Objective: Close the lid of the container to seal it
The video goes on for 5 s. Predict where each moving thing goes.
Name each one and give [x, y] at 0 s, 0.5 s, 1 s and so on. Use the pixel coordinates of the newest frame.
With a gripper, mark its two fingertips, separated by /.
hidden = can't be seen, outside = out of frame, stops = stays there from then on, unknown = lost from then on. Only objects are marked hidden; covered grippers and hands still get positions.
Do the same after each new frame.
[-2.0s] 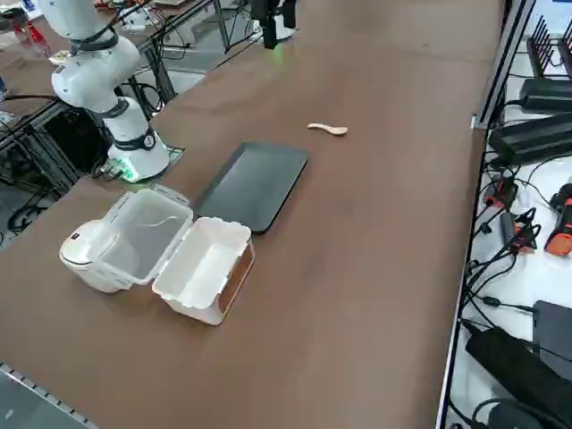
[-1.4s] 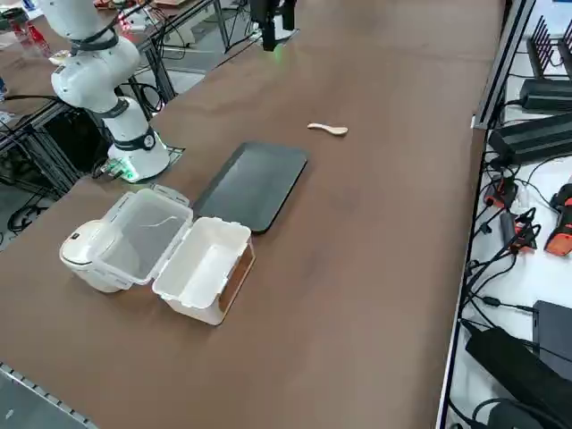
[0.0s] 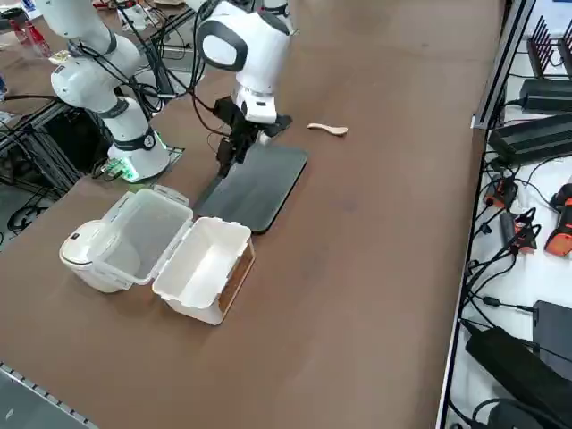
translucent hinged container lid: [143, 234] [143, 234] [143, 234] [143, 234] [143, 234] [143, 234] [143, 233] [146, 232] [151, 229] [159, 230] [177, 241]
gripper: [222, 176]/[239, 163] [203, 187]/[217, 179] [187, 194]/[190, 193] [171, 204]/[173, 204] [167, 212]/[168, 212] [163, 214]/[164, 214] [154, 212]/[155, 213] [150, 214]/[150, 214] [152, 214]/[153, 214] [168, 208]/[168, 208] [168, 197]/[168, 197]

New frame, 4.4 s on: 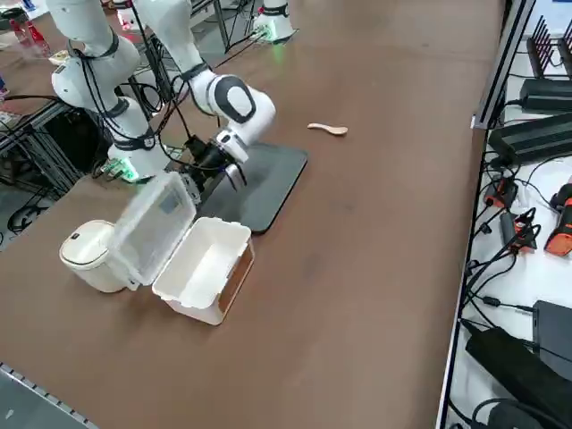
translucent hinged container lid: [155, 228] [172, 238] [190, 249] [199, 254] [199, 254] [199, 254] [200, 254] stops
gripper: [164, 210]/[164, 210] [168, 200]/[168, 201] [171, 184]/[172, 184] [190, 168]/[191, 168] [192, 183]/[193, 183] [190, 220]/[191, 220] [198, 229]/[199, 229] [212, 234]/[212, 233] [217, 241]/[217, 240] [220, 245]/[221, 245] [221, 246]/[221, 245]

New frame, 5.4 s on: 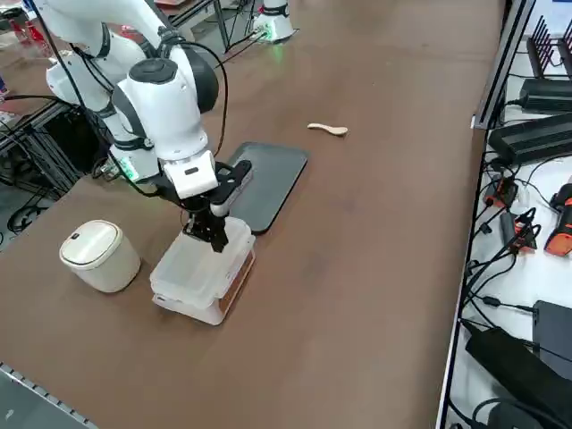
gripper: [221, 247]/[221, 247] [208, 259]/[209, 258] [190, 276]/[190, 276] [185, 283]/[185, 282] [192, 281]/[192, 280] [207, 258]/[207, 258] [218, 218]/[219, 217] [230, 141]/[232, 139] [251, 91]/[263, 77] [258, 66]/[281, 42] [267, 65]/[290, 42]

